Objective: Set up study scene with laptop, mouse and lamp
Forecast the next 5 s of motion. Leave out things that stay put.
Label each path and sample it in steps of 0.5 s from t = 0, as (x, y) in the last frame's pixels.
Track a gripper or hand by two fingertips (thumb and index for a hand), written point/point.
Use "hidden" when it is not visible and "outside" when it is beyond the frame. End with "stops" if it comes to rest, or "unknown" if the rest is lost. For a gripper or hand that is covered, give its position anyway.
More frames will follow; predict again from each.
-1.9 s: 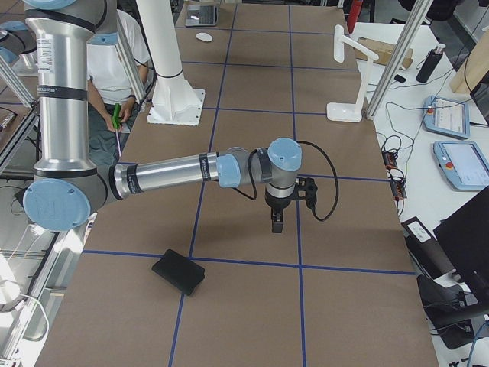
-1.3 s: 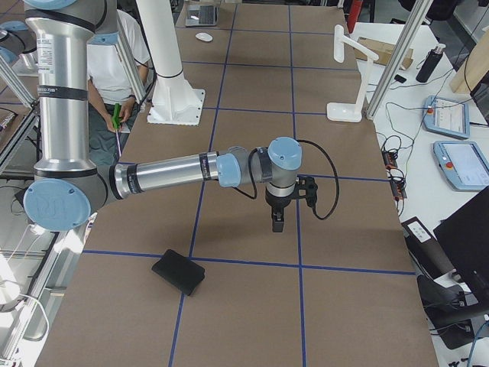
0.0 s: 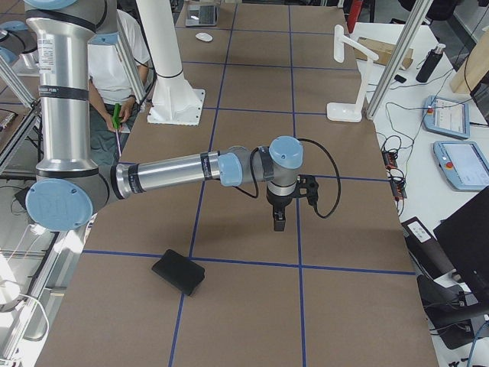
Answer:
grey laptop: (202, 14) (202, 14) (202, 14) (202, 14) (202, 14) (202, 14) (202, 14) (202, 14) (204, 13) (218, 12) (232, 10)
robot's right gripper: (275, 204)/(277, 227) (276, 200)/(279, 223) (276, 197)/(281, 220) (275, 194)/(281, 216) (276, 192)/(283, 213) stops

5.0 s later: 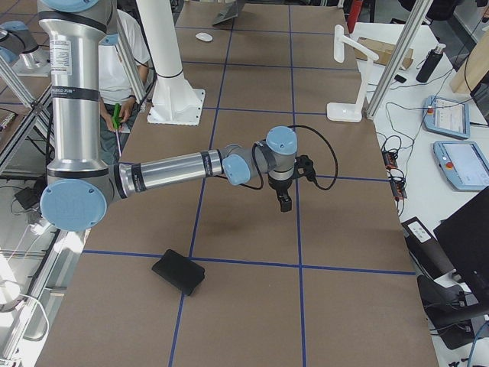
grey laptop: (231, 10) (256, 18) (277, 27) (270, 46) (265, 64) (263, 78) (261, 92) (265, 101) (274, 105) (282, 105) (287, 106)
robot's left gripper: outside outside outside (285, 15)/(286, 15) (272, 37)/(273, 37) (270, 56)/(271, 56) (279, 68)/(280, 68) (289, 77)/(290, 77) (296, 82)/(298, 82) (302, 81)/(304, 81) (307, 83)/(308, 83)
robot's right gripper: (276, 189)/(284, 210) (273, 194)/(280, 215) (272, 199)/(279, 220) (273, 201)/(280, 222) (272, 204)/(278, 225) (270, 208)/(276, 229) (270, 209)/(276, 230) stops

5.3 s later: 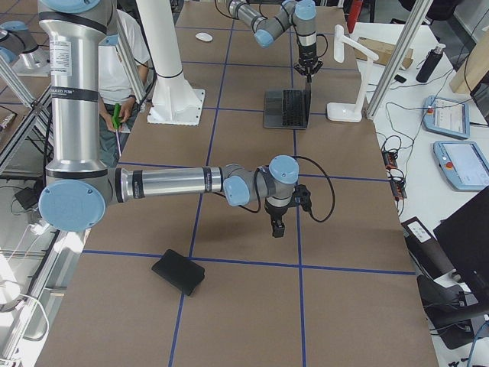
robot's left gripper: (308, 83)/(309, 82) (309, 82)/(310, 82) (308, 82)/(312, 81) (303, 74)/(318, 72) (291, 52)/(306, 50) (277, 33)/(290, 35) (275, 14)/(281, 21) outside/(272, 7) outside/(267, 1) outside/(264, 0) outside
robot's right gripper: (270, 213)/(275, 234) (270, 213)/(275, 235) (270, 213)/(276, 235) (272, 212)/(277, 234) (273, 209)/(279, 231) (264, 208)/(269, 230) (249, 216)/(255, 238) (249, 226)/(255, 249) (236, 236)/(244, 258) (216, 248)/(225, 272) (201, 256)/(212, 279)

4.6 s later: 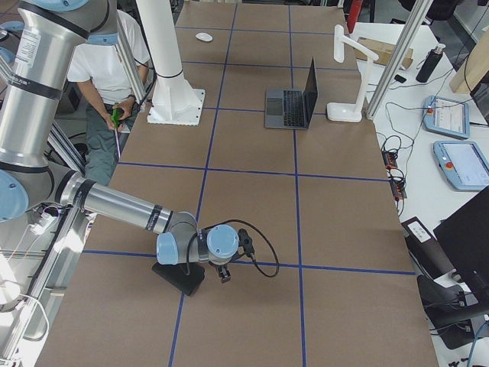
green-handled reacher tool: (116, 131) (116, 131) (117, 130) (119, 127) (121, 126) (124, 130) (123, 134) (122, 138) stops
hand on the left: (115, 122)/(114, 130) (115, 122)/(114, 130) (116, 120)/(116, 128) (119, 117)/(119, 125) (122, 116)/(122, 124) (125, 120)/(124, 129) (125, 124)/(123, 132) (124, 127)/(121, 134) stops
hand on the right: (114, 108)/(119, 119) (114, 108)/(119, 119) (115, 108)/(120, 118) (116, 106)/(121, 117) (118, 106)/(123, 117) (120, 110)/(126, 120) (127, 99)/(132, 108) (134, 87)/(138, 94) (141, 76)/(143, 83) stops
robot's right gripper: (214, 250)/(222, 273) (200, 256)/(212, 280) (202, 260)/(216, 283) (199, 257)/(210, 282) (192, 263)/(200, 287) (195, 263)/(202, 286) (197, 263)/(205, 285) (193, 265)/(201, 287) (192, 265)/(199, 287) (190, 265)/(197, 286) (186, 266)/(193, 287)

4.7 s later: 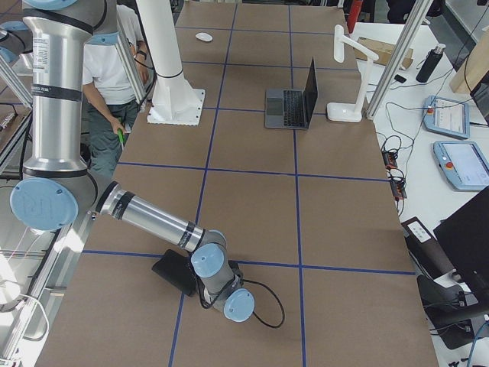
black mouse pad: (178, 271) (179, 269) (179, 267) (181, 264) (184, 259) (197, 248) (225, 226) (246, 205) (251, 190) (256, 175) (259, 165)
hand on the right: (141, 76)/(144, 83) (141, 76)/(143, 82) (141, 75)/(143, 82) (138, 65)/(139, 70) (128, 33)/(126, 30) (123, 16)/(119, 10) (125, 22)/(120, 16) (127, 27)/(121, 21) outside outside outside
robot's right gripper: (189, 265)/(196, 286) (185, 265)/(192, 286) (188, 263)/(194, 281) (193, 260)/(197, 272) (198, 261)/(198, 261) (206, 240)/(206, 240) (233, 213)/(233, 213) (256, 187)/(256, 187) (259, 160)/(259, 160) (267, 147)/(267, 147) (274, 137)/(274, 137)

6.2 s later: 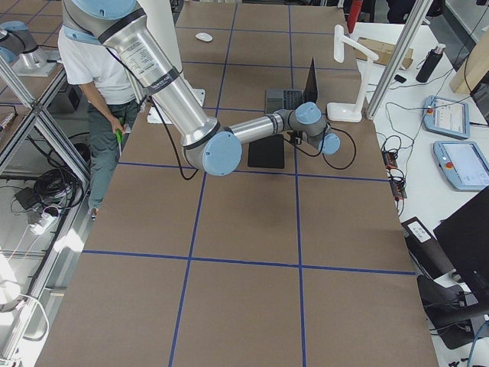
robot's left gripper: outside outside outside outside outside outside outside (248, 2)/(244, 8) (237, 11)/(231, 16) (235, 17)/(228, 22) (231, 23)/(224, 29)
robot's right gripper: (291, 113)/(288, 131) (299, 111)/(296, 130) (298, 127)/(294, 147) (296, 144)/(290, 164) (292, 162)/(286, 183) (287, 178)/(287, 201) (280, 189)/(287, 212) (279, 189)/(287, 212) (279, 188)/(287, 212) (279, 189)/(287, 213) (284, 198)/(293, 222)

